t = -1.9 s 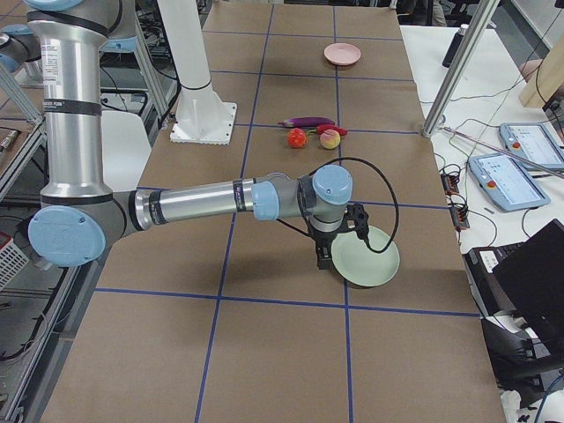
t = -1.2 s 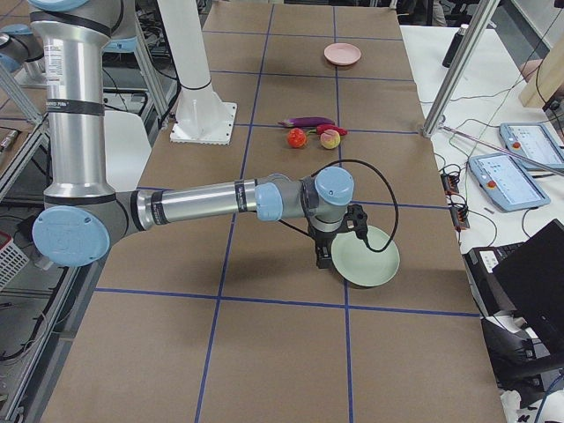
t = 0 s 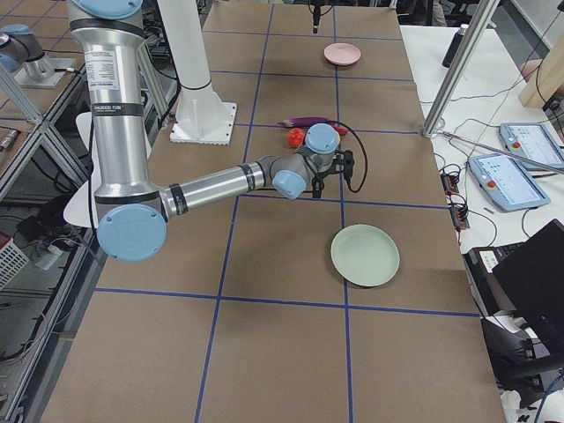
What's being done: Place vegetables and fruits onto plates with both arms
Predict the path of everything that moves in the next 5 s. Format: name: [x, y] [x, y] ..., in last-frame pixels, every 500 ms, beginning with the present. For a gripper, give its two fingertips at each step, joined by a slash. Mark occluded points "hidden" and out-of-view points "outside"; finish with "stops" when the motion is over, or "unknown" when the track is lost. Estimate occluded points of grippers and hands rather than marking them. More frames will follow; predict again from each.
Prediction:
yellow-pink peach: hidden hidden [330, 139] [330, 139] [330, 139] [330, 139] [333, 137] [338, 143] [350, 175] [361, 207] [370, 238]
robot's left gripper: [315, 29]/[315, 35] [311, 57]/[312, 63] [304, 76]/[303, 83] [301, 83]/[300, 91] [301, 84]/[300, 92] [300, 85]/[299, 93] [301, 95]/[299, 104] [301, 106]/[299, 115] [301, 116]/[299, 126] [300, 122]/[298, 130] [302, 122]/[302, 126]
robot's right gripper: [317, 169]/[317, 193] [324, 142]/[320, 163] [334, 134]/[328, 153] [337, 132]/[329, 150] [335, 130]/[327, 147] [334, 128]/[325, 145] [333, 127]/[325, 144] [343, 127]/[335, 141] [373, 149]/[365, 164] [381, 196]/[375, 213] [370, 228]/[364, 246]

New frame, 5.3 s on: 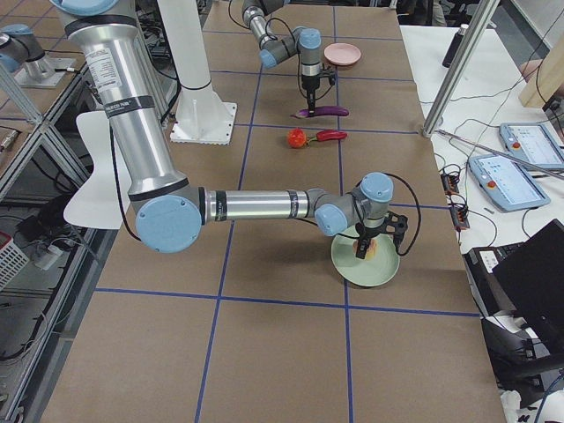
yellow-pink peach: [365, 248] [359, 256] [362, 253] [353, 252] stops
round red pomegranate: [297, 138] [297, 138] [297, 138] [297, 138] [297, 138] [297, 138] [297, 138] [300, 136] [309, 140] [339, 171] [368, 202]
purple eggplant: [322, 112] [338, 72] [349, 45] [354, 47] stops
robot's left gripper: [312, 112]/[312, 116] [328, 72]/[330, 75] [341, 44]/[344, 47] [347, 40]/[349, 44] [349, 38]/[355, 46] [344, 46]/[351, 54] [331, 76]/[338, 84] [321, 100]/[328, 110] [320, 112]/[328, 122] [323, 122]/[330, 132] [324, 130]/[330, 140]
robot's right gripper: [366, 237]/[361, 255] [367, 219]/[361, 242] [343, 158]/[335, 179] [310, 125]/[300, 142] [300, 120]/[289, 136] [300, 122]/[290, 138] [302, 126]/[292, 141] [303, 129]/[294, 141] [312, 127]/[302, 140] [335, 147]/[324, 161] [371, 189]/[362, 204]

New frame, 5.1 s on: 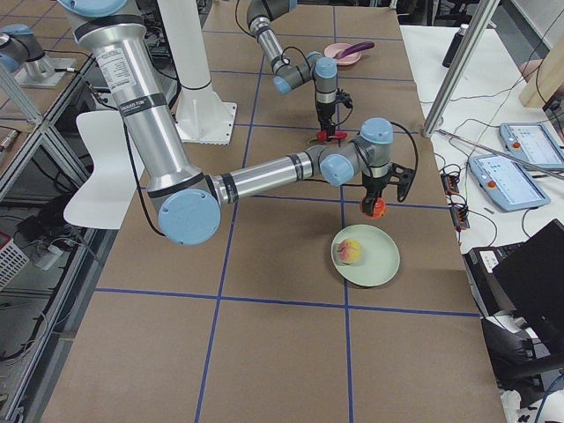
round red pomegranate: [374, 207] [376, 223] [379, 240] [377, 244] [372, 241] [376, 236] stops
red chili pepper: [329, 136] [343, 116] [358, 97] [357, 77] [346, 55] stops
robot's left gripper: [324, 132]/[329, 141] [330, 134]/[333, 138] [354, 105]/[358, 108] [352, 69]/[354, 72] [341, 55]/[343, 58] [338, 55]/[341, 58] [341, 43]/[348, 49] [327, 28]/[331, 33] [311, 11]/[309, 18] outside/[304, 5] outside/[307, 2]
robot's right gripper: [377, 197]/[370, 214] [397, 234]/[391, 253] [389, 240]/[383, 257] [379, 236]/[374, 252] [379, 230]/[374, 250] [383, 220]/[378, 240] [379, 201]/[375, 223] [345, 199]/[339, 224] [316, 228]/[315, 256] [305, 240]/[307, 269] [307, 226]/[308, 255]

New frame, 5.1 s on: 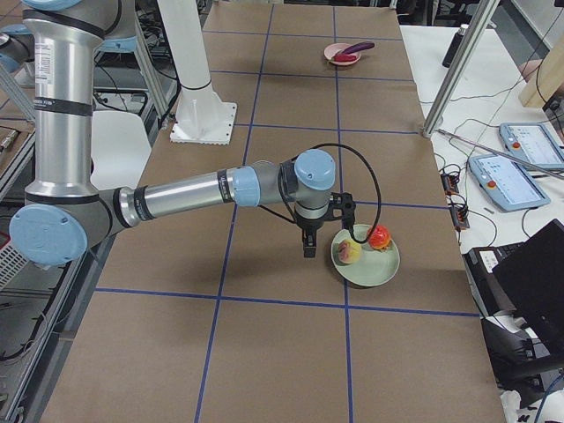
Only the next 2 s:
robot's right gripper: [307, 224]/[308, 253] [311, 216]/[313, 244] [313, 214]/[316, 241] [316, 210]/[320, 238] [316, 210]/[320, 237]

